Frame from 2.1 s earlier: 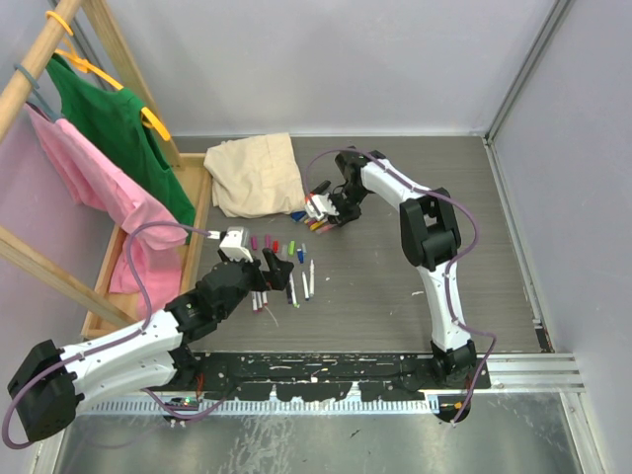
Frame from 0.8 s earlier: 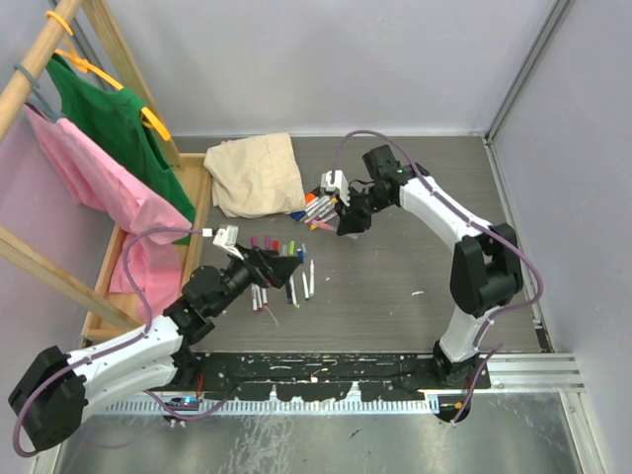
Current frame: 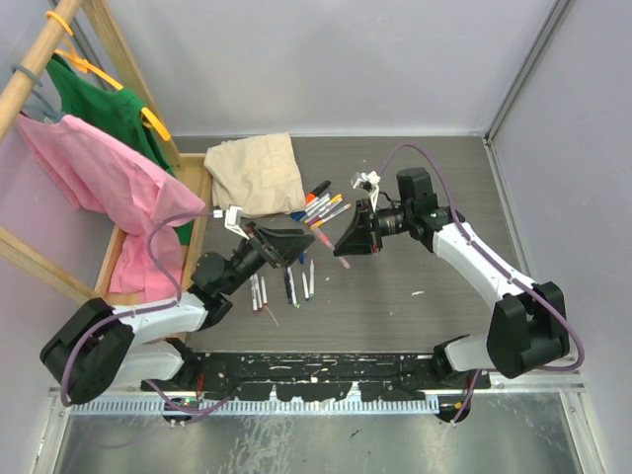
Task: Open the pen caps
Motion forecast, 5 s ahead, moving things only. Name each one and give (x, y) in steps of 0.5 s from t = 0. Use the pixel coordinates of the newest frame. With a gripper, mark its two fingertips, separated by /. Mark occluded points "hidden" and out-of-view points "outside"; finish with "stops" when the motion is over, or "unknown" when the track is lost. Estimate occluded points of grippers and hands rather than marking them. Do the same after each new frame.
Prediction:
pink pen: (332, 249) (333, 250) (332, 251) (331, 254) (333, 256) (334, 259) (336, 263) (338, 266) (334, 266) (329, 266) (326, 270)
robot's left gripper: (303, 231)/(313, 235) (319, 231)/(325, 234) (320, 231)/(324, 232) (322, 233)/(323, 233) (324, 231)/(324, 231) (279, 159)/(280, 159) (278, 193)/(279, 193) (287, 218)/(288, 217) (292, 230)/(293, 230) stops
robot's right gripper: (334, 252)/(334, 249) (332, 252)/(332, 250) (330, 254)/(330, 252) (330, 265)/(329, 257) (323, 267)/(323, 266) (319, 273)/(319, 271) (323, 267)/(325, 266) (330, 274)/(333, 274) (328, 273)/(331, 273) (323, 274)/(327, 274) (323, 277)/(329, 277)

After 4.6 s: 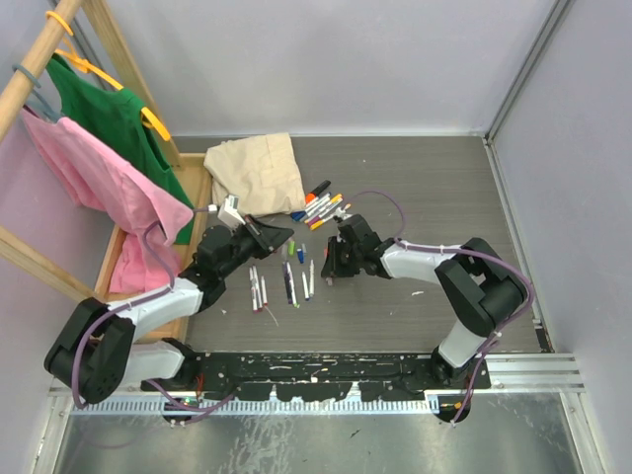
robot's left gripper: (290, 232)/(291, 231) (289, 232)/(290, 231) (298, 241)/(299, 240) (308, 240)/(309, 239) (310, 245)/(313, 244) (312, 243)/(317, 242) (312, 245)/(319, 242) (312, 245)/(320, 243) (302, 243)/(313, 241) (281, 262)/(307, 266) (266, 267)/(295, 272)
robot's right gripper: (323, 274)/(327, 274) (323, 277)/(328, 277) (322, 266)/(330, 265) (342, 237)/(349, 235) (347, 235)/(354, 234) (349, 234)/(356, 232) (349, 234)/(356, 232) (349, 234)/(356, 233) (347, 237)/(353, 233) (352, 244)/(350, 222) (346, 226)/(338, 212)

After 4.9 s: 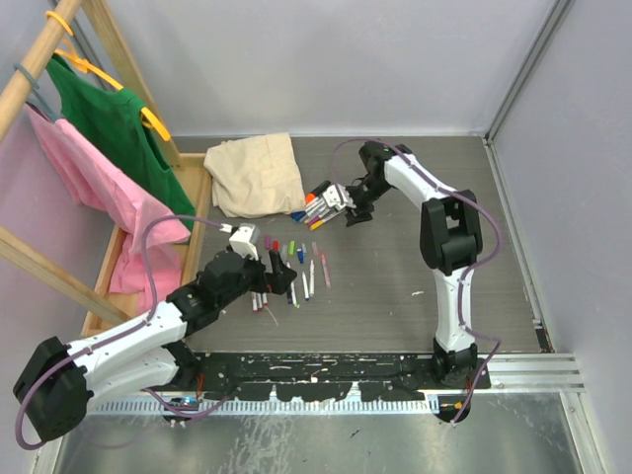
white pen with yellow end: (331, 216) (331, 216) (331, 218) (339, 224) (357, 233) (363, 236) (358, 235) (348, 235) (339, 244) (339, 250) (339, 251)
yellow pen cap: (316, 225) (316, 225) (316, 226) (323, 230) (339, 237) (344, 236) (339, 233) (331, 225) (326, 226) stops
robot's left gripper: (266, 266)/(295, 271) (266, 266)/(295, 271) (266, 266)/(295, 271) (266, 267)/(295, 272) (266, 266)/(294, 271) (269, 265)/(296, 269) (272, 264)/(298, 268) (290, 253)/(309, 255) (302, 234)/(314, 239) (318, 227)/(330, 232) (329, 228)/(331, 229)
robot's right gripper: (346, 226)/(338, 212) (339, 219)/(334, 210) (337, 219)/(334, 214) (342, 222)/(340, 219) (369, 236)/(368, 233) (369, 239)/(368, 233) (361, 240)/(361, 239) (347, 233)/(347, 232) (339, 248)/(340, 247) (338, 253)/(338, 252) (337, 253)/(337, 252)

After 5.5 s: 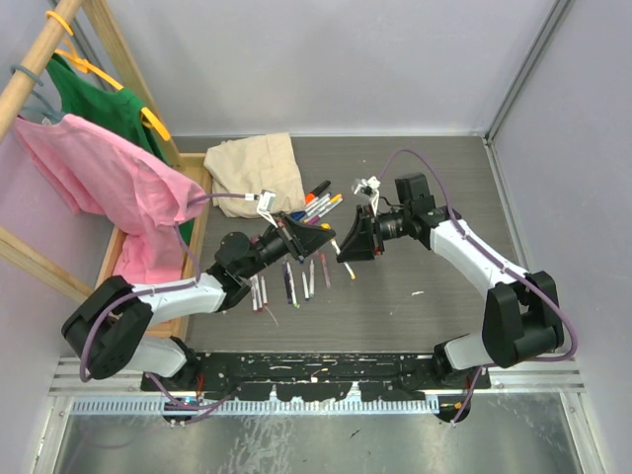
white pen with yellow end: (340, 254) (339, 253) (337, 252) (339, 252) (342, 264) (341, 266) (342, 264) (338, 267) (327, 268) stops
yellow pen cap: (327, 229) (305, 203) (283, 177) (270, 187) (263, 206) (262, 213) (262, 214) (263, 215) (270, 223) hidden hidden
pink shirt: (120, 198) (116, 201) (113, 205) (112, 207) (112, 207) (113, 206) (113, 206) (113, 206) (114, 206) stops
robot's left gripper: (333, 230)/(333, 231) (331, 224)/(332, 224) (282, 144)/(283, 144) (277, 192)/(278, 191) (267, 210)/(268, 210) (268, 215)/(268, 215) (268, 216)/(268, 215) (268, 216)/(269, 216) (274, 222)/(275, 221) (306, 231)/(308, 231) (319, 240)/(321, 240)
robot's right gripper: (336, 259)/(335, 254) (331, 260)/(330, 258) (327, 264)/(327, 263) (331, 259)/(333, 258) (334, 272)/(337, 271) (336, 274)/(338, 274) (336, 269)/(338, 270) (337, 269)/(341, 269) (338, 268)/(342, 269) (347, 234)/(351, 232) (373, 212)/(385, 204)

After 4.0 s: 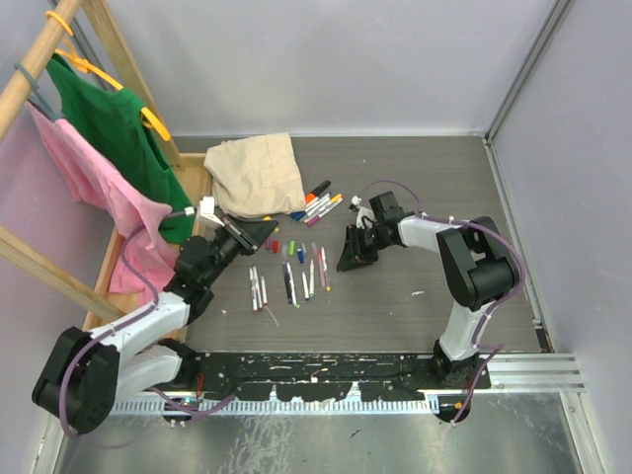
yellow pen cap: (271, 223) hidden hidden hidden hidden hidden hidden (324, 238) stops
robot's left gripper: (275, 223)/(276, 222) (308, 231)/(309, 231) (319, 240)/(321, 240) (322, 236)/(326, 236) (321, 236)/(325, 236) (320, 239)/(326, 238) (318, 238)/(326, 236) (303, 249)/(322, 249) (278, 256)/(307, 260) (260, 257)/(291, 260) (254, 259)/(285, 261)
robot's right gripper: (338, 268)/(342, 268) (349, 232)/(353, 230) (373, 212)/(385, 204) (371, 214)/(383, 206) (371, 214)/(382, 206) (371, 214)/(382, 206) (370, 215)/(381, 207) (368, 223)/(377, 212) (361, 240)/(358, 206) (337, 219)/(329, 204) (333, 209)/(328, 201)

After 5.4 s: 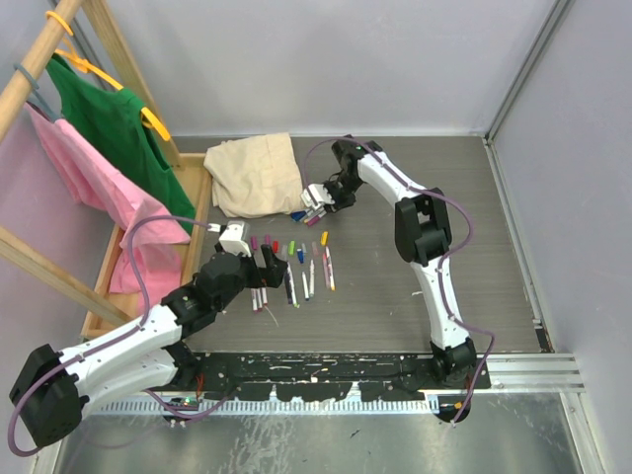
white pen with purple tip: (325, 212) (326, 214) (334, 219) (346, 226) (354, 230) (353, 232) (349, 233) (345, 236) (343, 245) (342, 250) (342, 251)
purple pen cap: (312, 221) (313, 222) (320, 226) (331, 228) (337, 228) (336, 227) (334, 222) (332, 220) (328, 226) stops
robot's left gripper: (254, 260)/(285, 262) (254, 260)/(285, 262) (255, 260)/(286, 262) (256, 260)/(287, 262) (264, 261)/(292, 263) (271, 261)/(296, 265) (296, 251)/(312, 259) (305, 233)/(314, 247) (318, 224)/(333, 232) (326, 225)/(334, 229) (331, 228)/(332, 229)
robot's right gripper: (332, 212)/(329, 207) (332, 213)/(329, 209) (340, 221)/(339, 218) (356, 226)/(355, 223) (361, 236)/(362, 229) (361, 234)/(361, 234) (356, 234)/(356, 233) (349, 249)/(349, 249) (346, 251)/(346, 251) (343, 256)/(343, 255) (342, 258)/(342, 255)

